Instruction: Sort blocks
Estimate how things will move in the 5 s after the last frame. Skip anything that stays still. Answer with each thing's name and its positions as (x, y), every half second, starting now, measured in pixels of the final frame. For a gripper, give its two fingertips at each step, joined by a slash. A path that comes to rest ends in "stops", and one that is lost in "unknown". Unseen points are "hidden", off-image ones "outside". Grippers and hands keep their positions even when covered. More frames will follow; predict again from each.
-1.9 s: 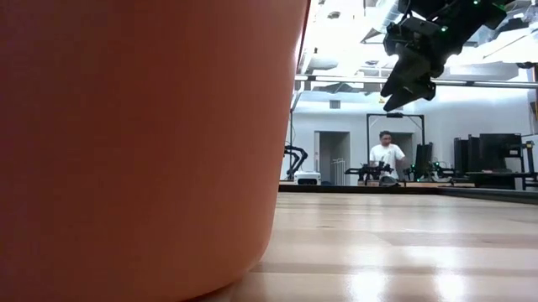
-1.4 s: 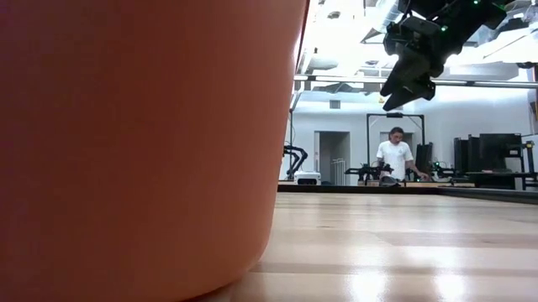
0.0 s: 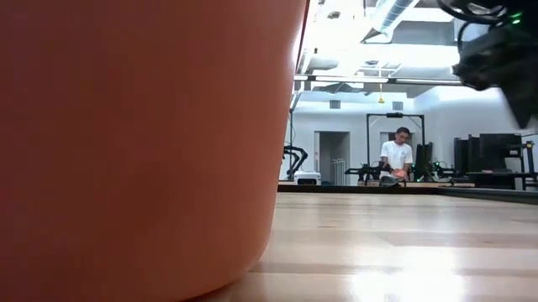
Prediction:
green block: hidden hidden hidden hidden hidden (412, 116) (322, 35) (307, 10) hidden hidden hidden
robot's left gripper: (291, 19)/(290, 2) (268, 14)/outside (263, 24)/(259, 9) (261, 27)/(258, 12) (273, 30)/(268, 16) (270, 39)/(268, 31) (284, 5)/outside outside (310, 5)/outside outside outside
robot's right gripper: (514, 129)/outside outside outside outside outside (368, 105)/(375, 119) (318, 17)/(318, 34) outside/(295, 12) outside/(295, 2) outside/(295, 9) outside/(295, 32)

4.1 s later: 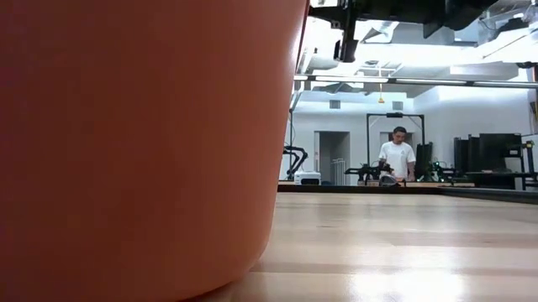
robot's left gripper: (313, 2)/outside outside outside (287, 0)/outside (223, 49)/(225, 37) (159, 55)/(163, 39) outside outside outside outside (135, 87)/(119, 80)
robot's right gripper: outside/(295, 3) outside/(295, 11) outside/(295, 35) (317, 10)/(320, 50) (366, 69)/(380, 99) (376, 75)/(387, 104) (380, 77)/(390, 105) (376, 80)/(388, 106) (376, 79)/(388, 106) (374, 74)/(381, 103) (370, 75)/(378, 100)

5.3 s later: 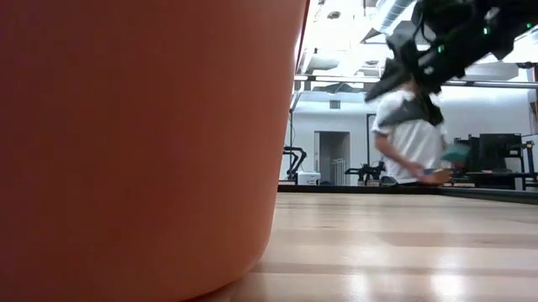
robot's left gripper: (163, 83)/(150, 73) (171, 98)/(148, 93) (170, 106)/(137, 108) (210, 82)/(186, 81) (205, 46)/(186, 40) (207, 50)/(188, 48) (195, 89)/(171, 88) (208, 112)/(189, 114) (169, 120)/(142, 115) (159, 147)/(125, 150) (163, 168)/(127, 173)
robot's right gripper: (363, 97)/(377, 121) (373, 106)/(392, 133) (380, 102)/(400, 132) (378, 98)/(394, 128) (347, 74)/(359, 99) (320, 44)/(331, 71) (339, 46)/(347, 74) (358, 49)/(368, 76) (367, 71)/(386, 93) (330, 46)/(344, 68) (339, 35)/(350, 61)

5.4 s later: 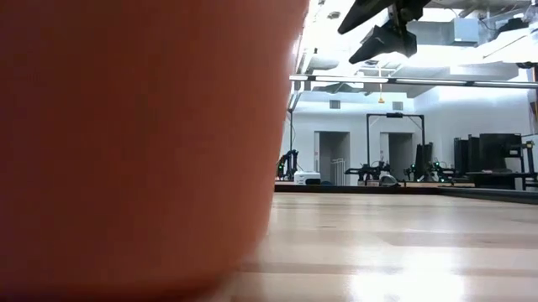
orange plastic bin: (140, 143) (154, 144) (169, 139) (177, 137) stops
robot's left gripper: (174, 185)/(138, 189) (168, 186)/(137, 188) (139, 189)/(136, 189) (145, 159)/(142, 159) (150, 166)/(111, 163) (155, 177)/(115, 179) (150, 192)/(115, 195) (152, 185)/(133, 187) (175, 103)/(166, 102) outside outside
robot's right gripper: (340, 34)/(351, 61) (340, 35)/(351, 62) (340, 35)/(351, 62) (338, 33)/(350, 61) (338, 33)/(351, 61) (335, 31)/(349, 60) (335, 31)/(349, 59) (335, 31)/(349, 59) (335, 36)/(347, 61) (362, 48)/(371, 66) (368, 37)/(373, 55)

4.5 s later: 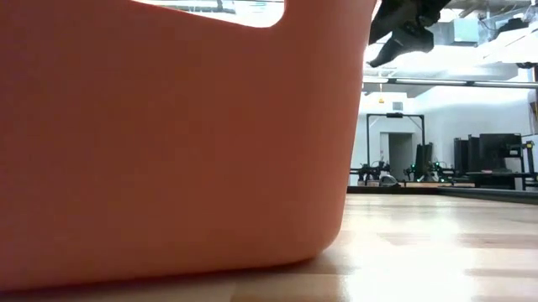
robot's left gripper: outside outside outside outside (147, 48)/(163, 27) (224, 24)/(227, 8) (223, 72)/(225, 56) (200, 64)/(200, 50) (191, 82)/(193, 70) (186, 92)/(186, 90) (167, 138)/(167, 138)
robot's right gripper: (362, 48)/(371, 66) (368, 37)/(373, 55) (377, 25)/(377, 46) outside/(375, 19) (400, 26)/(404, 55) (393, 28)/(403, 57) (397, 45)/(409, 72) (413, 50)/(420, 73) (420, 62)/(422, 76) (415, 82)/(416, 91) (416, 92)/(418, 97)

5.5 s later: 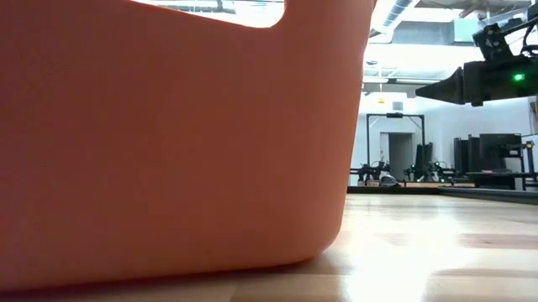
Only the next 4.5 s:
robot's left gripper: (177, 118)/(177, 118) (151, 123)/(151, 123) (151, 125)/(151, 125) (165, 102)/(165, 102) (169, 90)/(169, 90) (138, 122)/(138, 122) (109, 114)/(109, 114) (111, 105)/(111, 105) stops

